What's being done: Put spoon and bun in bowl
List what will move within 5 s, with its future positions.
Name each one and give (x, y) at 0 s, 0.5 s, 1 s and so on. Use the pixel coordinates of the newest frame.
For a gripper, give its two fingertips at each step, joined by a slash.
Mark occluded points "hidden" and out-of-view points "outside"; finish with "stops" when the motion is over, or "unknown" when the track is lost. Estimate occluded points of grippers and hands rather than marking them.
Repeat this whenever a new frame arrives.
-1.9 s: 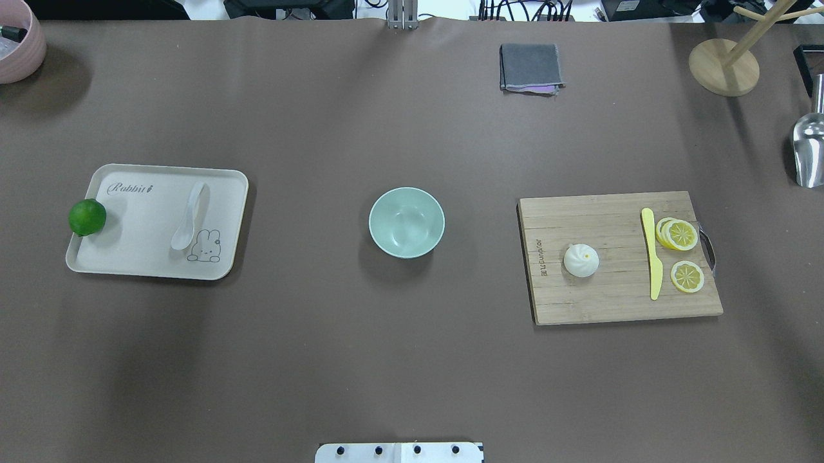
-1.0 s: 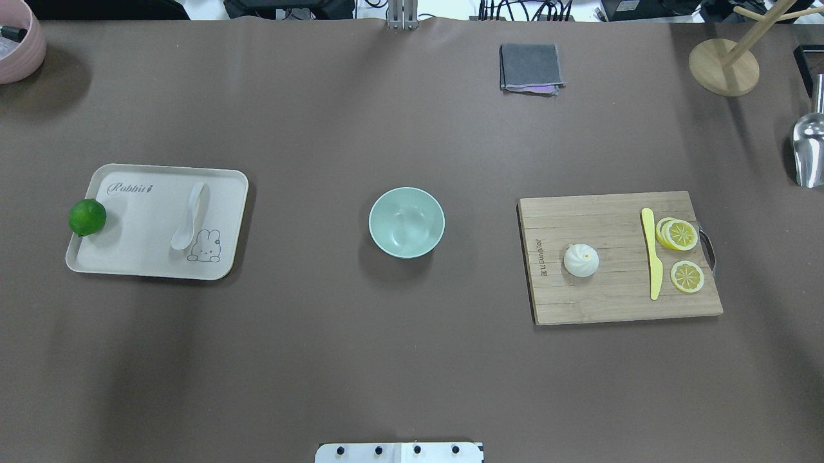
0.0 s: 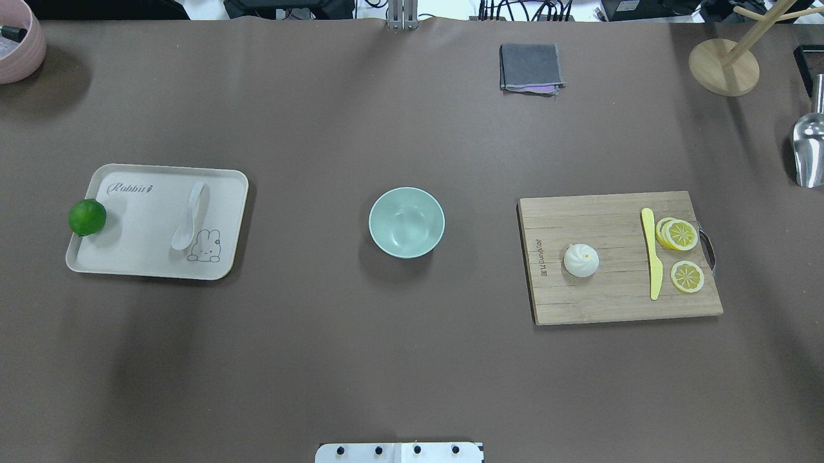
white ceramic spoon: (188, 219) (188, 219) (188, 219) (188, 219) (188, 219) (188, 219) (188, 219) (184, 216) (264, 217) (364, 218) (392, 208)
robot's left gripper: outside outside/(27, 186) (90, 194)/(138, 200) (151, 206)/(194, 215) (166, 210)/(203, 221) (177, 207)/(209, 218) (187, 209)/(203, 214) (197, 205)/(204, 208) (266, 196)/(274, 197) (360, 208)/(369, 207) (393, 190)/(401, 189)
robot's right gripper: outside outside (708, 205)/(762, 194) (634, 236)/(687, 223) (621, 249)/(672, 235) (618, 251)/(670, 236) (618, 251)/(669, 237) (615, 251)/(667, 238) (591, 269)/(642, 254) (578, 268)/(625, 254) (576, 268)/(621, 254)

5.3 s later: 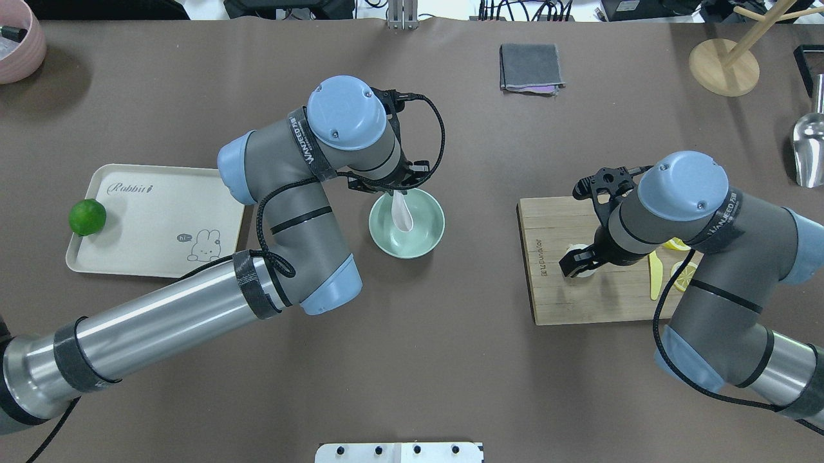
white steamed bun: (581, 260) (581, 259) (580, 252) (542, 228) hidden hidden (398, 232) stops
robot's left gripper: (393, 189)/(402, 188) (375, 186)/(417, 181) (353, 166)/(401, 159) (220, 138)/(269, 138) (122, 145)/(169, 151) (119, 147)/(167, 153) (109, 146)/(157, 152) outside/(48, 138) outside outside outside
robot's right gripper: (575, 270)/(617, 257) (573, 269)/(605, 258) (579, 259)/(592, 254) (519, 231)/(530, 229) (414, 228)/(421, 228) (389, 233)/(418, 234) (440, 213)/(490, 216) (604, 184)/(654, 178) (793, 175)/outside outside outside

